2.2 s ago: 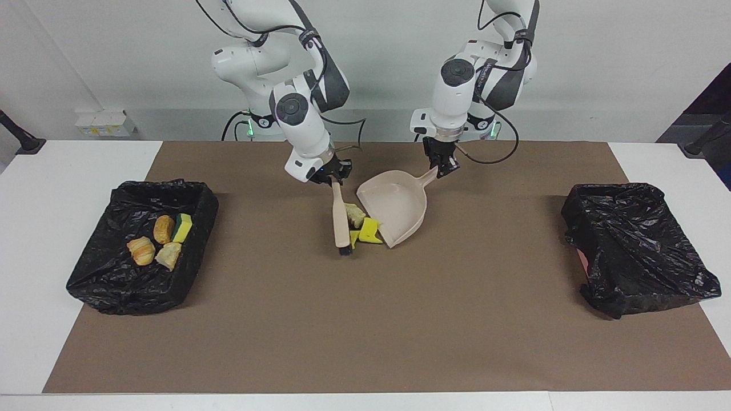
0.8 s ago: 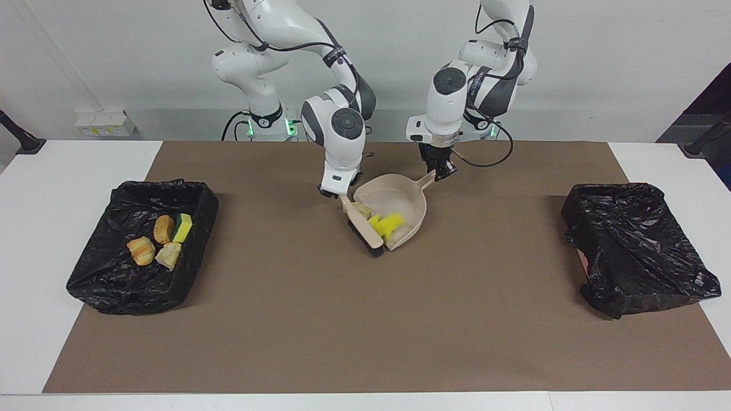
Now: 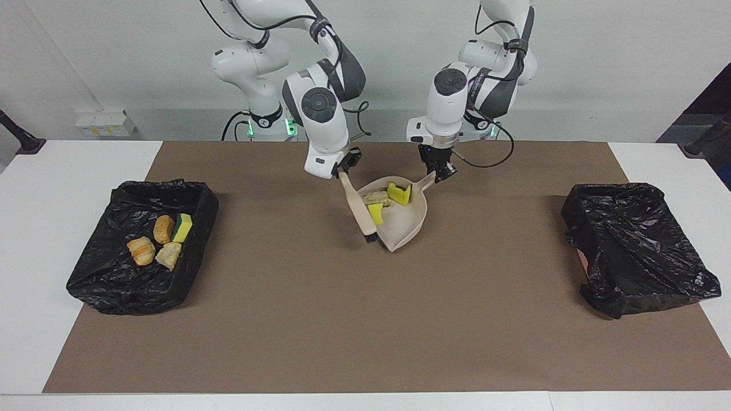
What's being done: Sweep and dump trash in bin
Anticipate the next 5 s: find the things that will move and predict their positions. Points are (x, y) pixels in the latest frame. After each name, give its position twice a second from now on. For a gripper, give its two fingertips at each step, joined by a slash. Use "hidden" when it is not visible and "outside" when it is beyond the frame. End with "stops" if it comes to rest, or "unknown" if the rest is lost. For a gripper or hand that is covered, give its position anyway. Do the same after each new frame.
beige hand brush: (359, 205) (352, 200) (364, 205) (360, 205) (356, 208) (344, 207) (337, 205) (330, 206) (324, 207) (347, 205) (374, 204)
beige dustpan: (394, 209) (413, 216) (409, 218) stops
yellow sponge wedge: (375, 212) (369, 209) (381, 215) (382, 218) (383, 219) (376, 218) (371, 217) (358, 214) (351, 213) hidden (374, 228)
pale bread piece: (376, 199) (390, 209) stops
robot's right gripper: (337, 176)/(345, 173) (331, 171)/(339, 167) (347, 176)/(355, 174) (341, 179)/(348, 177) (331, 185)/(337, 183) (318, 183)/(325, 179) (318, 181)/(325, 177) (301, 183)/(308, 179) (290, 187)/(297, 182) (317, 183)/(324, 179) (361, 175)/(369, 173)

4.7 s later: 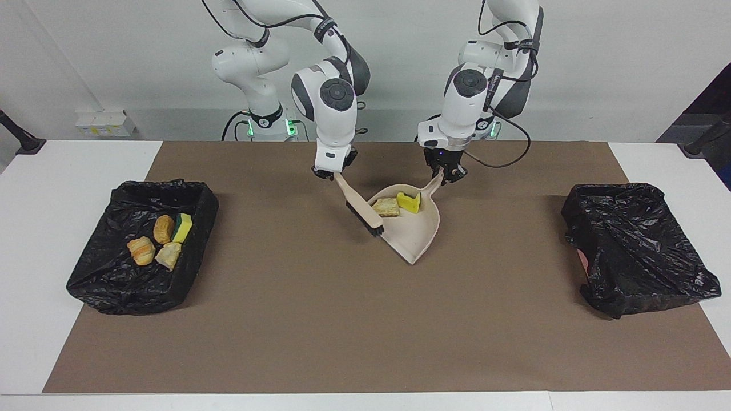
beige hand brush: (358, 203) (370, 205) (356, 209) (345, 213) (351, 212) (375, 198) (389, 187) stops
beige dustpan: (407, 218) (409, 220) (414, 226) (427, 232) (466, 241) (525, 244) (605, 229) (678, 220) (677, 213) (681, 203) (693, 209)
yellow-green sponge piece: (408, 201) (410, 203) (415, 208) (426, 214) (459, 221) (509, 224) (583, 207) (655, 198) (657, 197) (660, 195) (664, 209)
yellow sponge wedge: hidden (377, 230) (385, 237) (400, 246) (440, 259) (503, 269) (589, 256) (661, 246) (649, 241) (640, 238) (641, 242)
pale bread piece: (386, 208) (388, 211) (392, 217) (403, 225) (438, 237) (493, 245) (571, 232) (642, 222) (634, 220) stops
robot's left gripper: (435, 179)/(442, 185) (434, 179)/(442, 185) (434, 181)/(442, 186) (447, 185)/(457, 190) (477, 188)/(488, 192) (520, 188)/(533, 190) (595, 165)/(607, 167) (667, 157)/(681, 159) (684, 148)/(700, 151) (705, 144)/(722, 147) (729, 152)/outside
robot's right gripper: (331, 179)/(338, 175) (366, 176)/(375, 173) (352, 171)/(360, 169) (332, 182)/(340, 180) (337, 184)/(345, 182) (366, 171)/(374, 170) (382, 162)/(389, 162) (371, 162)/(395, 163) (341, 162)/(373, 161) (270, 167)/(307, 161) (185, 169)/(226, 164)

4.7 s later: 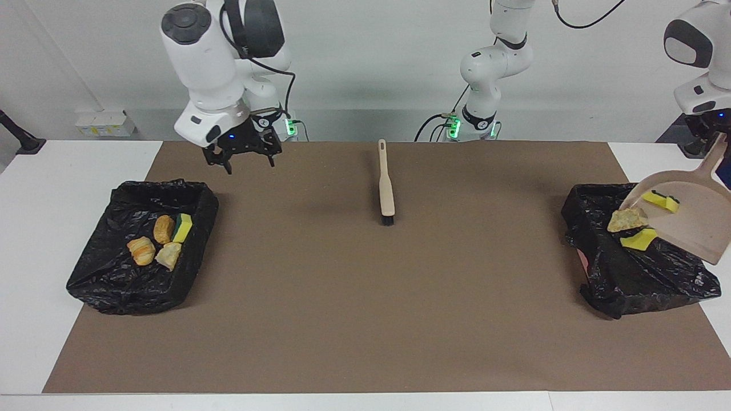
beige dustpan: (684, 209) (700, 209) (710, 209) (701, 209) (672, 212) (583, 219) (492, 241) (419, 273) (399, 288) (391, 293) (391, 291)
yellow-green sponge piece: (661, 201) (667, 216) (669, 229) (658, 238) hidden (641, 244) stops
yellow sponge wedge: (640, 240) (642, 243) (643, 245) (639, 252) (634, 266) stops
robot's left gripper: (712, 148)/(729, 152) outside outside outside (714, 144)/outside (617, 149)/(633, 154) (494, 180)/(507, 183) (422, 216)/(434, 218) (393, 235)/(405, 236) (385, 238)/(396, 238) (384, 237)/(395, 237)
robot's right gripper: (231, 171)/(270, 164) (164, 168)/(204, 163) (161, 157)/(202, 152) stops

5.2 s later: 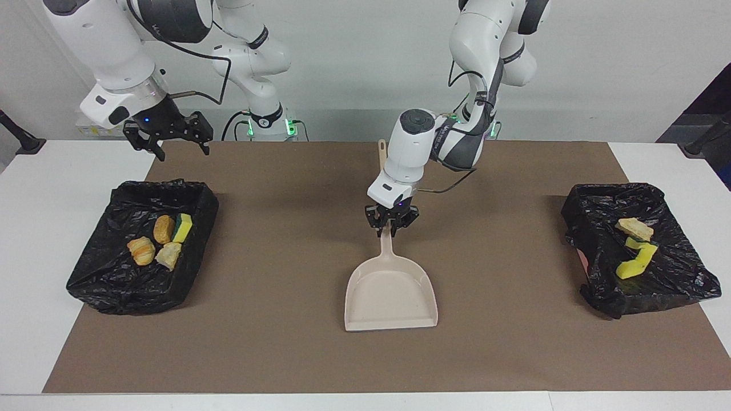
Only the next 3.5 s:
robot's left gripper: (379, 235)/(391, 235) (383, 226)/(413, 223) (438, 209)/(471, 205) (506, 197)/(541, 196) (543, 190)/(580, 192) (578, 172)/(618, 173) (584, 142)/(625, 141) (568, 125)/(609, 125)

